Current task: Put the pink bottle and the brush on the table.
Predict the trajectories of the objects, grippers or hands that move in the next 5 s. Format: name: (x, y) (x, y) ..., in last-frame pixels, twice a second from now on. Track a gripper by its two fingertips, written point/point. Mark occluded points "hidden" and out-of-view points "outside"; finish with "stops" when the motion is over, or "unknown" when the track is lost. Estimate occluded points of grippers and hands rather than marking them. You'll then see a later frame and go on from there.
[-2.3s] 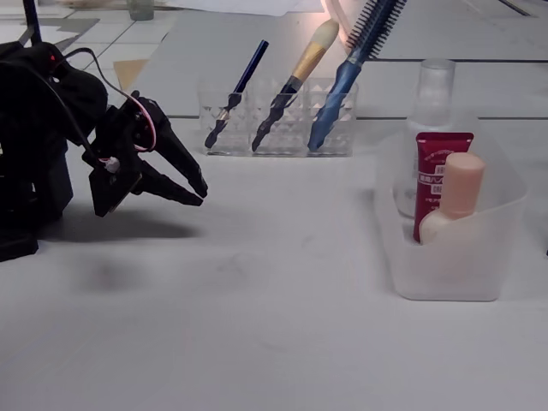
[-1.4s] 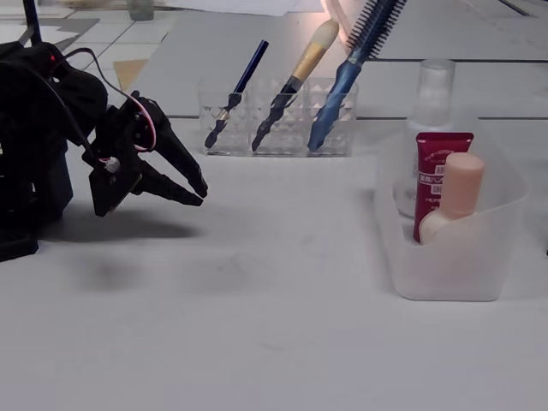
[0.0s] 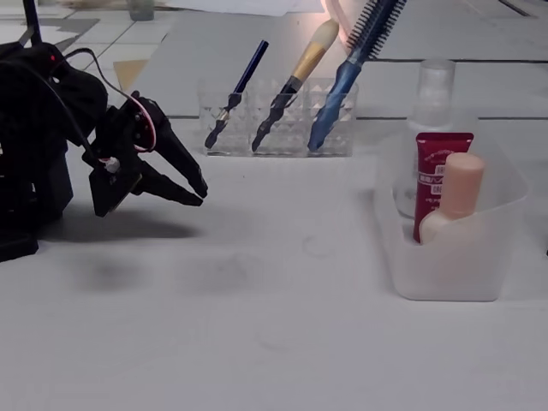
black robot gripper: (201, 203)/(205, 195) (201, 203)/(205, 195) (201, 202)/(205, 195) (198, 197)/(203, 189) (198, 184)/(203, 176) (205, 166)/(211, 157) (211, 148)/(219, 138) (233, 144)/(240, 136) (265, 151)/(269, 145) (305, 160)/(308, 155) (341, 170)/(343, 159)

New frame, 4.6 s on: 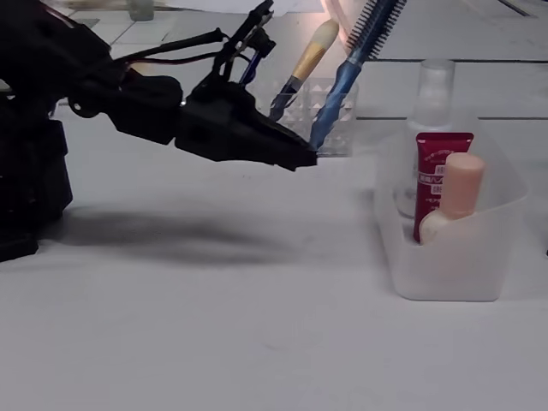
black robot gripper: (313, 162)/(316, 157) (348, 172)/(350, 160) (383, 183)/(384, 163) (417, 193)/(417, 167) (448, 202)/(441, 170) (473, 203)/(461, 168) (493, 204)/(478, 168) (494, 204)/(483, 176) (495, 204)/(488, 184) (496, 204)/(490, 188) (494, 194)/(489, 178)

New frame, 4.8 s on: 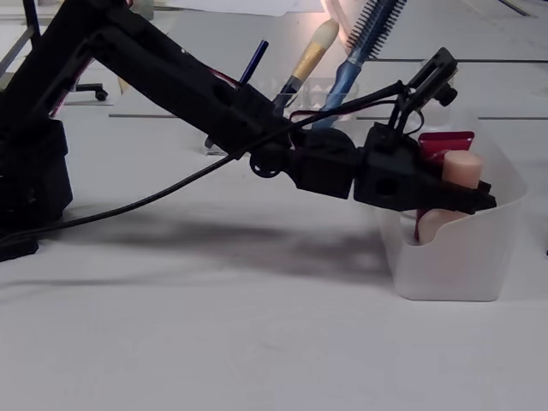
pink bottle: (450, 213) (446, 194) (416, 160) (363, 133) (288, 169) (213, 206) (143, 242) (90, 278) (82, 304) (75, 326) (75, 330)
black robot gripper: (496, 203)/(490, 187) (492, 182)/(487, 166) (459, 146)/(457, 131) (402, 118)/(404, 105) (320, 157)/(333, 145) (239, 197)/(261, 186) (157, 235)/(191, 226) (88, 273)/(134, 263) (76, 304)/(121, 292) (66, 331)/(111, 317) (67, 338)/(111, 324)

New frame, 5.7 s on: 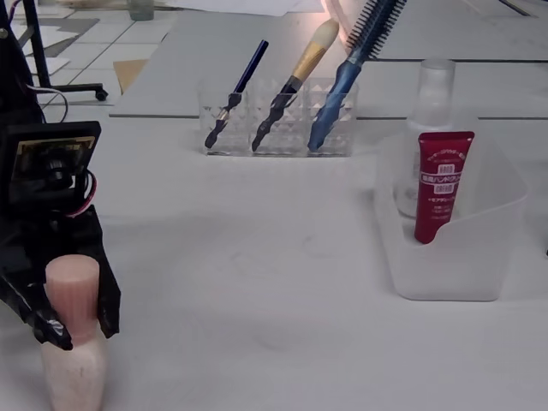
black robot gripper: (68, 347)/(111, 334) (65, 358)/(131, 334) (62, 369)/(151, 335) (58, 357)/(171, 304) (53, 331)/(189, 262) (50, 267)/(196, 205) (141, 185)/(240, 127) (233, 104)/(284, 49) (275, 68)/(298, 34) (318, 33)/(312, 20) (327, 37)/(314, 26)

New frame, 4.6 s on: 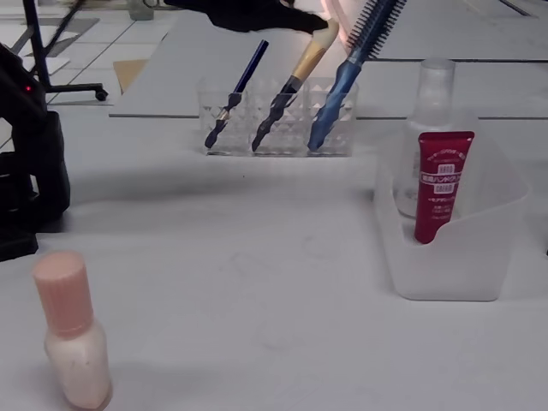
black and gold makeup brush: (296, 82) (296, 82) (296, 82) (296, 82) (296, 82) (296, 82) (295, 78) (294, 53) (294, 28) (289, 8) (268, 13)
black robot gripper: (326, 26)/(314, 17) (327, 39)/(315, 28) (329, 53)/(315, 38) (330, 67)/(315, 49) (328, 71)/(317, 58) (326, 75)/(319, 67) (322, 73)/(316, 64) (323, 46)/(317, 40) (324, 19)/(318, 15) (325, 3)/(319, 0) outside

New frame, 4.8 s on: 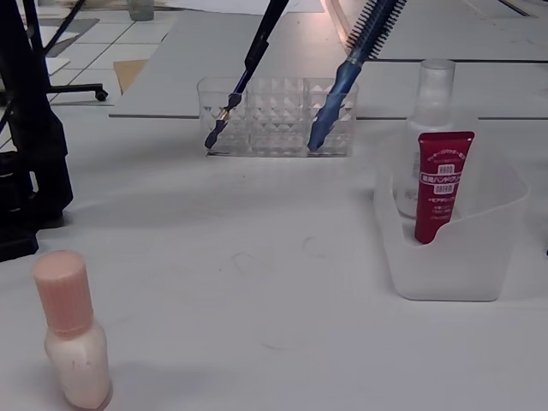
black and gold makeup brush: (281, 2) (250, 31) (214, 67) (157, 132) (143, 189) (140, 243) (137, 288) (139, 300) (142, 314) (148, 333) (149, 337)
black robot gripper: outside outside (256, 80)/(259, 69) (198, 157)/(206, 145) (183, 217)/(193, 204) (178, 273)/(189, 259) (175, 321)/(187, 306) (179, 335)/(191, 320) (185, 346)/(198, 329) (192, 352)/(211, 330) (198, 337)/(223, 297)

